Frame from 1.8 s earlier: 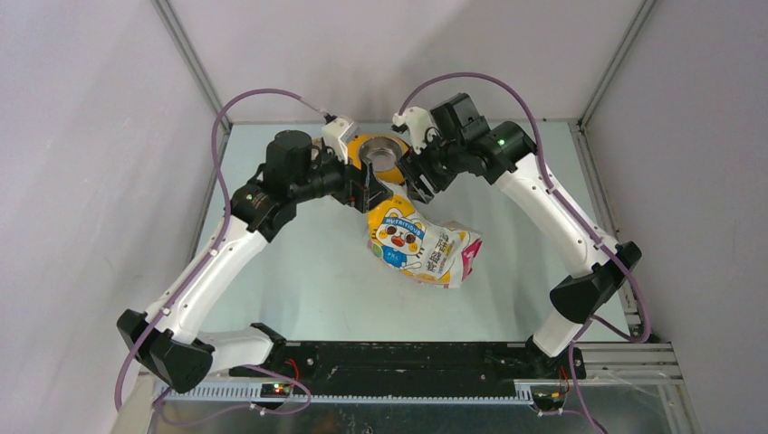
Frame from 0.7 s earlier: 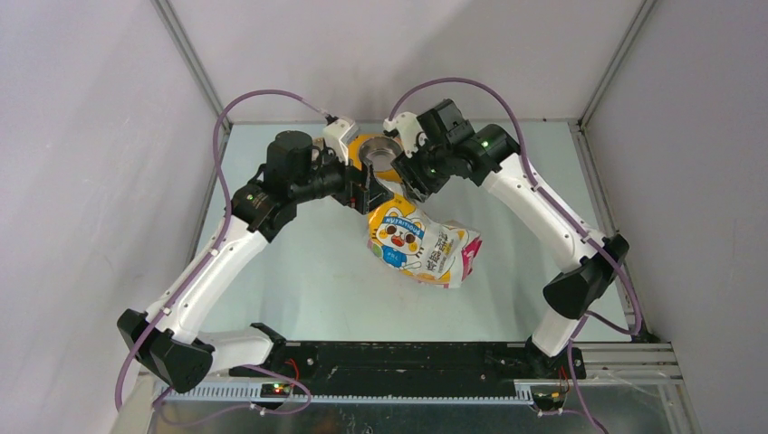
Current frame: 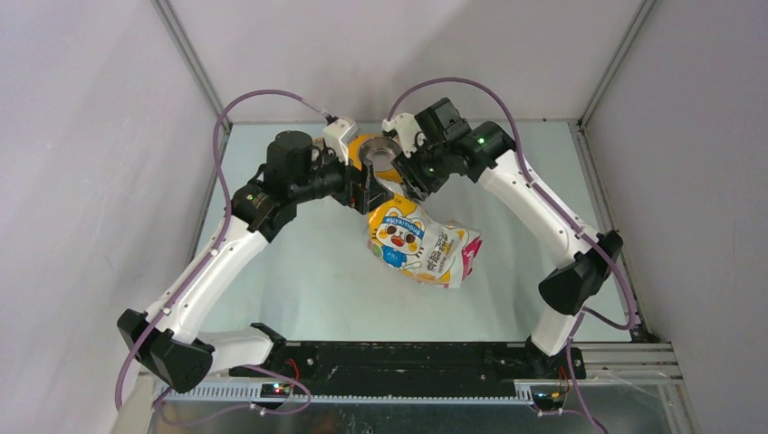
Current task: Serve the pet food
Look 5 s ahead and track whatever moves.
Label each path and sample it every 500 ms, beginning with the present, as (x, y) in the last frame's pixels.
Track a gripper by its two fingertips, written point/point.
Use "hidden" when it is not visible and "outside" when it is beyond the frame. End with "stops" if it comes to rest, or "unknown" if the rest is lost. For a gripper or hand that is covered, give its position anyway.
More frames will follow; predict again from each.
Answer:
robot's left gripper: (368, 178)/(393, 194) (362, 174)/(388, 191) (356, 168)/(382, 184) (355, 167)/(381, 183) (352, 169)/(377, 183) (351, 166)/(375, 180) (349, 164)/(372, 178) (350, 165)/(373, 179) (351, 165)/(373, 180) (341, 162)/(367, 174) (341, 161)/(367, 173)
robot's right gripper: (410, 195)/(420, 184) (408, 200)/(417, 190) (405, 203)/(405, 203) (407, 202)/(407, 202) (397, 201)/(404, 192) (393, 198)/(400, 189) (387, 199)/(394, 191) (388, 196)/(388, 196) (390, 196)/(390, 196) (402, 188)/(402, 188) (385, 177)/(391, 169)

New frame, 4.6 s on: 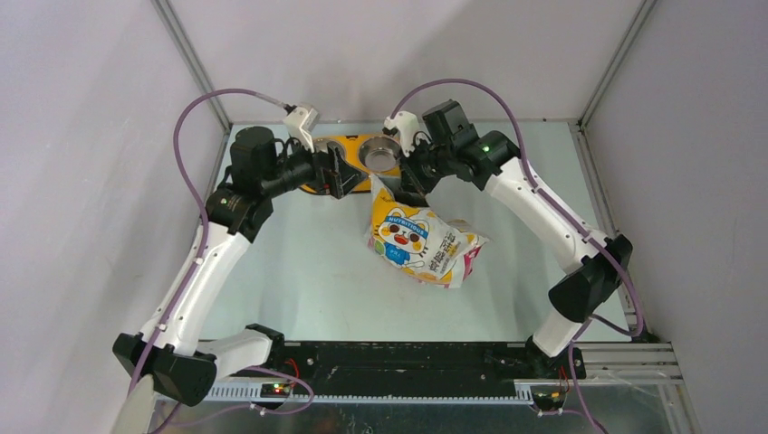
robot's left gripper: (340, 162)/(366, 173) (341, 161)/(367, 173) (342, 162)/(367, 174) (343, 161)/(368, 174) (344, 161)/(368, 174) (342, 148)/(364, 178) (370, 169)/(368, 210) (394, 182)/(387, 206) (390, 188)/(388, 197) (384, 189)/(384, 189) (375, 194)/(373, 198)
robot's right gripper: (401, 188)/(401, 188) (378, 174)/(386, 164) (375, 178)/(383, 168) (389, 197)/(396, 187) (388, 207)/(388, 207) (390, 203)/(394, 197) (402, 200)/(408, 194) (401, 205)/(406, 199) stops

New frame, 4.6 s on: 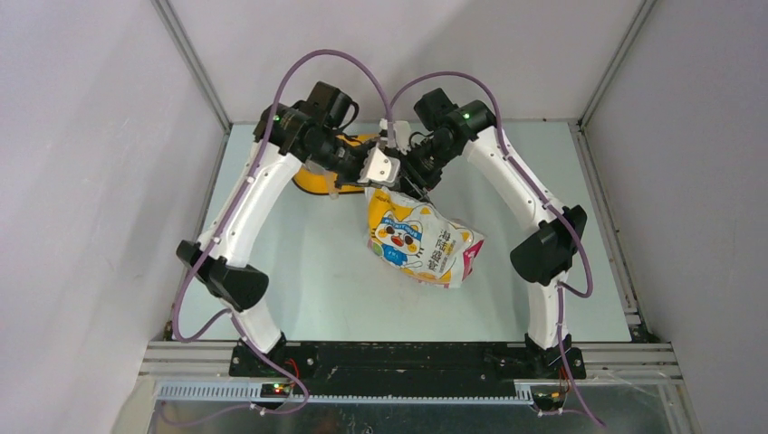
robot's left gripper: (382, 188)/(382, 188) (374, 189)/(370, 203) (315, 189)/(332, 229) (290, 227)/(317, 253) (293, 227)/(320, 253) stops
robot's right gripper: (403, 206)/(409, 200) (403, 210)/(410, 202) (408, 218)/(417, 208) (414, 220)/(425, 207) (420, 231)/(430, 214) (432, 226)/(442, 209) (444, 231)/(455, 213) (448, 223)/(459, 205) (460, 233)/(471, 215) (472, 231)/(483, 213) (444, 225)/(453, 207)

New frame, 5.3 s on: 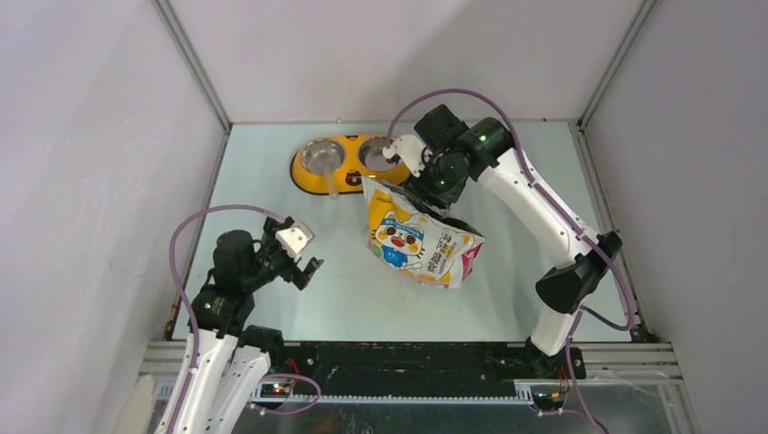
robot's right gripper: (433, 214)/(443, 195) (442, 203)/(454, 177) (411, 226)/(420, 203) (406, 221)/(414, 202) (411, 217)/(411, 217) (414, 215)/(414, 215) (402, 223)/(406, 210) (402, 203)/(411, 185) (386, 199)/(398, 183) (385, 194)/(385, 193) (386, 195)/(386, 194)

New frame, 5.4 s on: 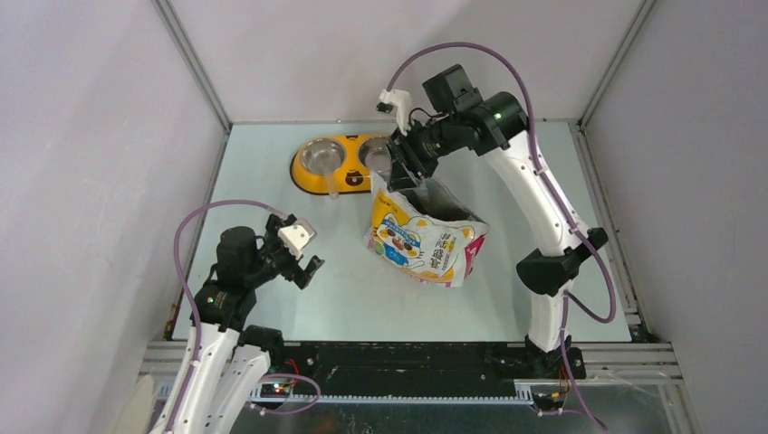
printed pet food bag: (426, 231) (426, 231) (426, 231) (430, 228) (458, 213) (487, 198) (494, 193) stops
robot's left gripper: (298, 233)/(323, 260) (298, 232)/(323, 259) (297, 232)/(323, 259) (297, 232)/(323, 259) (298, 232)/(323, 259) (298, 232)/(323, 259) (297, 232)/(323, 259) (295, 227)/(321, 253) (297, 176)/(326, 193) (307, 178)/(336, 183) (314, 189)/(342, 191)
robot's right gripper: (389, 188)/(396, 177) (435, 178)/(448, 166) (438, 194)/(446, 185) (449, 181)/(449, 181) (497, 163)/(497, 163) (510, 154)/(510, 154) (501, 144)/(512, 138) (490, 146)/(527, 129) (499, 166)/(540, 143) (478, 177)/(514, 153) (467, 180)/(502, 154)

